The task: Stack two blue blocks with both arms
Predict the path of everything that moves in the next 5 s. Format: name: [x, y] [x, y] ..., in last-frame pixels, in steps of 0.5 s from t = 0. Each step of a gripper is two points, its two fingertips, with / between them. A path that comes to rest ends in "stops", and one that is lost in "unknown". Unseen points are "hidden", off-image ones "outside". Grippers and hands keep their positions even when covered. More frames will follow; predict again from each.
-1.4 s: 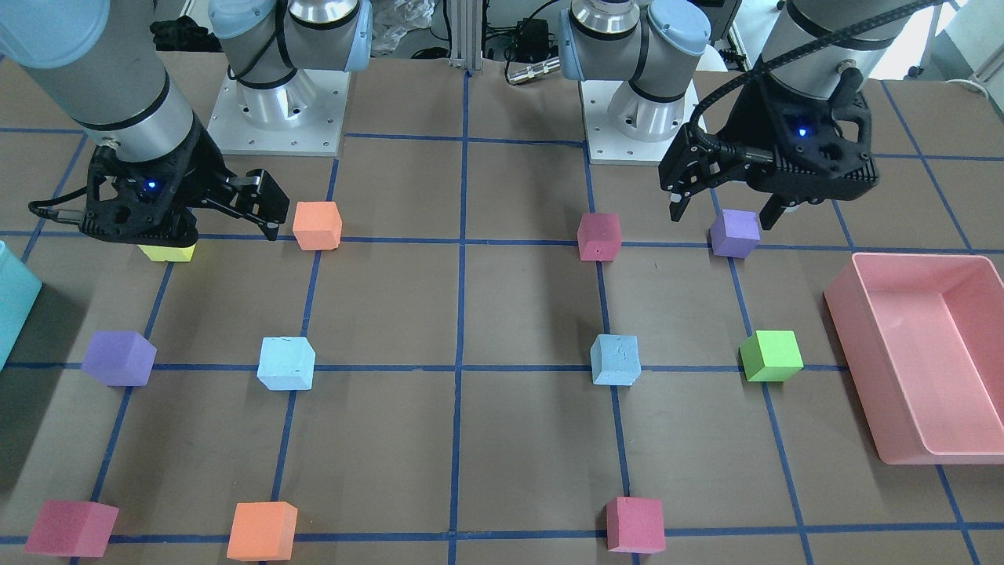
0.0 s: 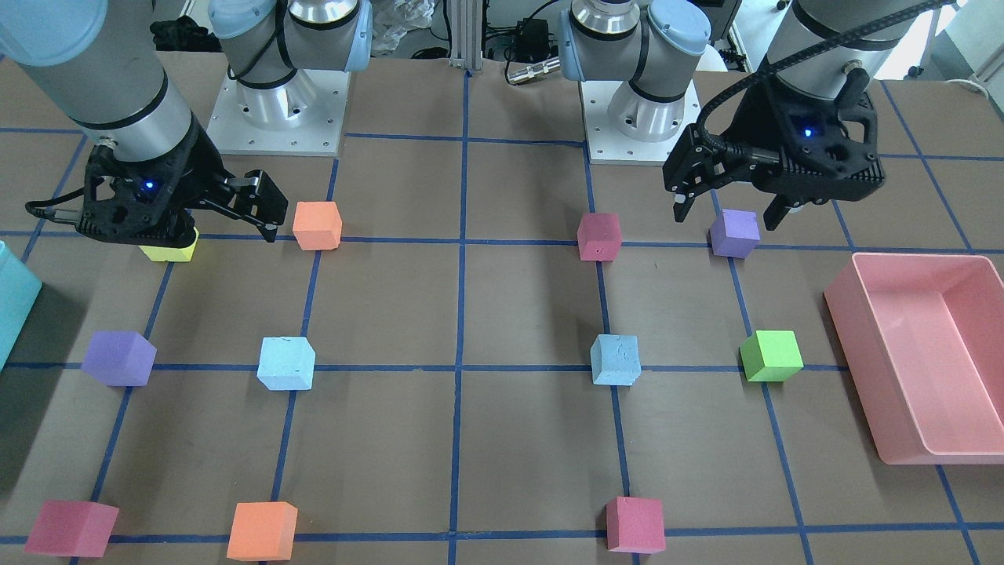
light blue block: [286, 364] [286, 364] [286, 364] [286, 364] [286, 364] [286, 364] [286, 364] [320, 333] [422, 279] [447, 264] [453, 265]
robot's left gripper: [763, 224]/[680, 217] [764, 224]/[681, 217] [755, 227]/[674, 221] [716, 243]/[643, 239] [673, 294]/[610, 289] [651, 332]/[594, 324] [644, 351]/[589, 343] [642, 357]/[590, 351] [635, 359]/[594, 356] [633, 361]/[603, 360] [635, 355]/[604, 353]
robot's right gripper: [272, 236]/[195, 231] [270, 240]/[194, 234] [279, 275]/[207, 269] [297, 326]/[231, 322] [309, 350]/[248, 347] [314, 361]/[258, 359] [307, 362]/[271, 361] [339, 326]/[303, 324] [444, 271]/[410, 269] [463, 253]/[431, 253] [474, 261]/[443, 261]

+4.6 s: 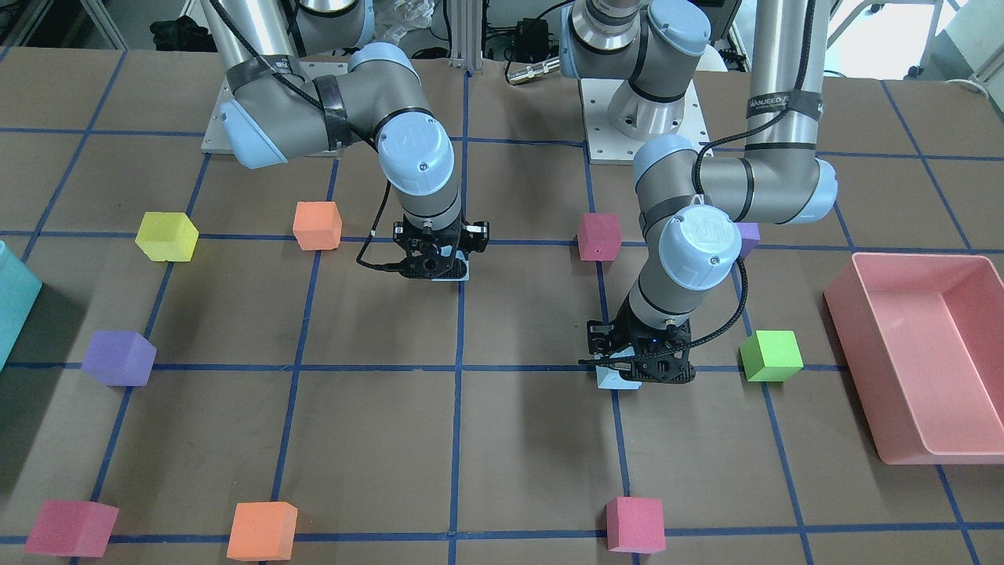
light blue block: [618, 364] [611, 344] [603, 324] [584, 302] [535, 279] [487, 255] [465, 245] stops
robot's left gripper: [634, 361]/[604, 360] [636, 350]/[604, 348] [632, 317]/[600, 315] [599, 299]/[568, 297] [527, 265]/[496, 265] [486, 241]/[456, 240] [480, 242]/[450, 242] [477, 246]/[445, 246] [490, 248]/[431, 241] [646, 230]/[574, 220] [770, 186]/[696, 183]
robot's right gripper: [464, 254]/[433, 254] [476, 262]/[446, 263] [481, 264]/[434, 265] [447, 261]/[387, 258] [372, 262]/[303, 260] [279, 250]/[204, 245] [264, 226]/[187, 223] [269, 210]/[193, 206] [251, 203]/[172, 196] stops

